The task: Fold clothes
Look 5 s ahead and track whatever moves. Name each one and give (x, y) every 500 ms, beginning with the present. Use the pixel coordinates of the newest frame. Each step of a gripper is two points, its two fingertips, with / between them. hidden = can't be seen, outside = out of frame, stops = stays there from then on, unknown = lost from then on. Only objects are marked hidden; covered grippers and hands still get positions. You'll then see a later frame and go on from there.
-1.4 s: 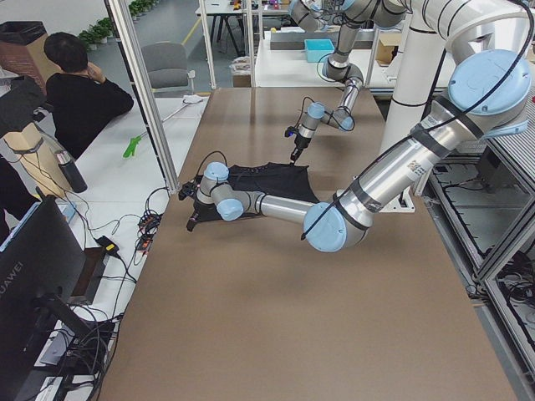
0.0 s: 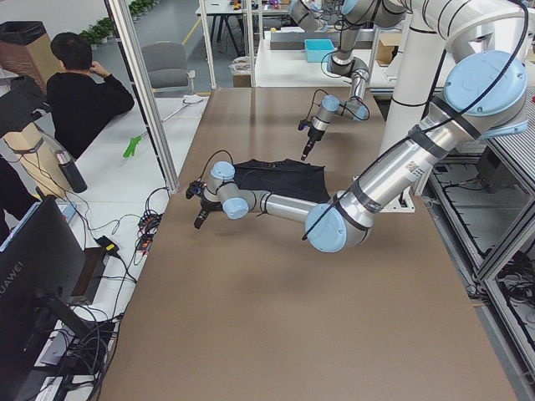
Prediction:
right gripper: (302, 160)/(304, 161) (294, 160)/(297, 161) (289, 162)/(291, 163) (284, 164)/(287, 165) (280, 166)/(282, 167) (280, 165)/(283, 165) (283, 161)/(285, 161) (291, 162)/(294, 161) (304, 165)/(306, 165) (317, 169)/(319, 168) (319, 169)/(321, 168)

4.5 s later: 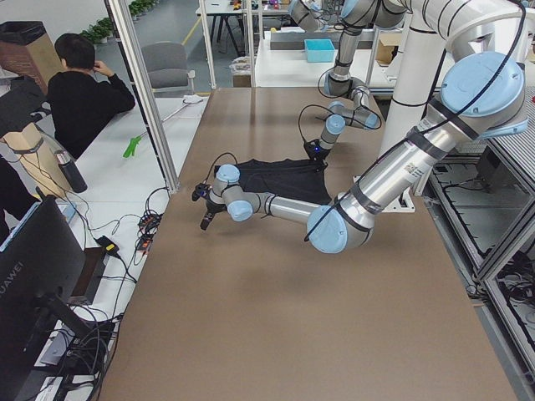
right gripper: (318, 170)/(320, 169) (319, 169)/(321, 168) (320, 168)/(322, 168) (321, 167)/(323, 167) (320, 163)/(322, 163) (319, 159)/(321, 159) (315, 160)/(318, 160) (312, 161)/(315, 161) (308, 162)/(311, 162) (300, 163)/(304, 163) (293, 164)/(296, 164)

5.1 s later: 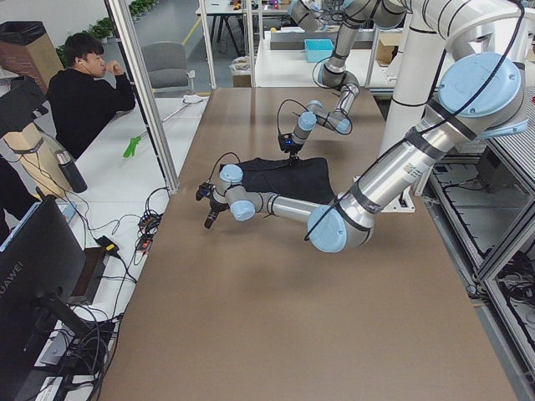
black T-shirt: (274, 184) (274, 184) (274, 184) (275, 184) (275, 184) (275, 184) (275, 184) (275, 184) (275, 184) (270, 189) (263, 196)
left gripper: (207, 229)/(207, 226) (208, 229)/(208, 226) (208, 229)/(208, 227) (209, 230)/(209, 228) (210, 231)/(210, 229) (222, 227)/(222, 224) (235, 222)/(235, 219) (245, 215)/(246, 213) (255, 209)/(255, 207) (248, 213)/(249, 212) (239, 219)/(240, 217)
right gripper: (291, 165)/(294, 164) (287, 158)/(291, 156) (281, 154)/(285, 153) (269, 158)/(273, 157) (258, 163)/(261, 162) (256, 160)/(259, 159) (254, 157)/(257, 156) stops

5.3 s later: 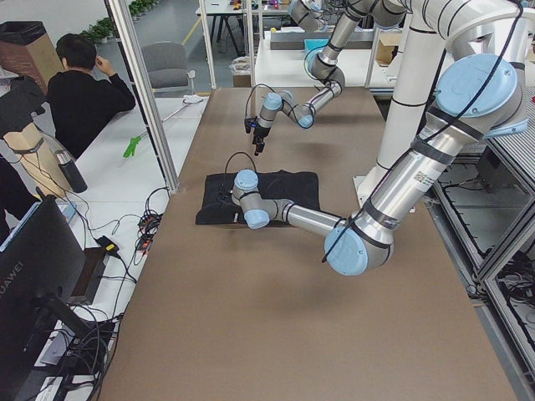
left gripper: (235, 222)/(236, 221) (264, 230)/(267, 228) (296, 233)/(301, 230) (313, 231)/(319, 229) (319, 228)/(326, 229) (322, 225)/(329, 228) (322, 223)/(328, 227) stops
right gripper: (255, 155)/(258, 155) (257, 154)/(261, 153) (259, 152)/(262, 152) (259, 149)/(265, 150) (259, 144)/(269, 146) (260, 142)/(271, 145) (261, 144)/(272, 147) (262, 145)/(273, 148) (268, 152)/(280, 154) (285, 167)/(295, 165) (288, 170)/(296, 168)

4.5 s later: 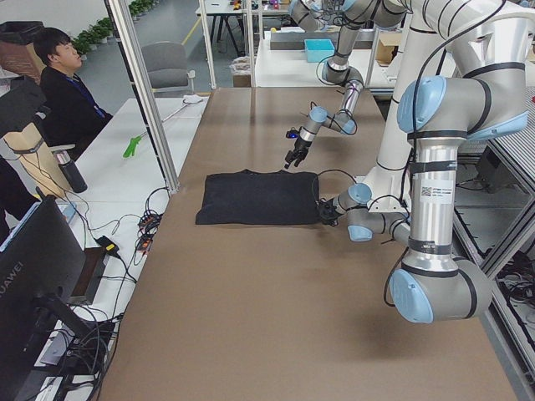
black T-shirt: (260, 199) (260, 199) (260, 199) (260, 199) (261, 198) (263, 197) (267, 195) (280, 190) (292, 184) (287, 184) (280, 185)
left gripper: (321, 220)/(327, 225) (321, 220)/(326, 224) (322, 220)/(325, 223) (322, 221)/(324, 222) (323, 216)/(325, 218) (324, 212)/(326, 213) (326, 204)/(329, 206) (335, 190)/(337, 191) (343, 176)/(345, 176) (320, 170)/(322, 170) (293, 165)/(295, 166)
right gripper: (286, 168)/(296, 166) (288, 170)/(296, 169) (290, 172)/(296, 171) (292, 174)/(296, 173) (295, 172)/(298, 172) (298, 170)/(301, 171) (304, 166)/(306, 167) (317, 158)/(319, 159) (330, 149)/(333, 150) (317, 146)/(320, 147) (301, 145)/(303, 145)

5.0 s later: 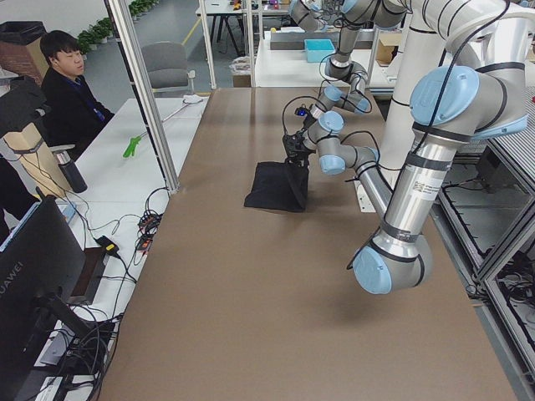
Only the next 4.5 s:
black T-shirt: (280, 185) (275, 185) (270, 186) (267, 188) (265, 189) (264, 189) stops
left gripper: (292, 165)/(294, 165) (266, 169)/(269, 169) (240, 173)/(244, 173) (230, 177)/(236, 176) (225, 180)/(233, 178) (224, 180)/(233, 179) (224, 180)/(233, 179) (225, 182)/(233, 181) (227, 184)/(234, 183) (229, 187)/(235, 185)
right gripper: (300, 145)/(303, 145) (290, 149)/(293, 150) (281, 153)/(283, 154) (274, 152)/(277, 153) (271, 153)/(275, 154) (271, 156)/(275, 157) (271, 160)/(276, 161) (263, 159)/(269, 161) (250, 156)/(256, 158) (237, 153)/(242, 155)

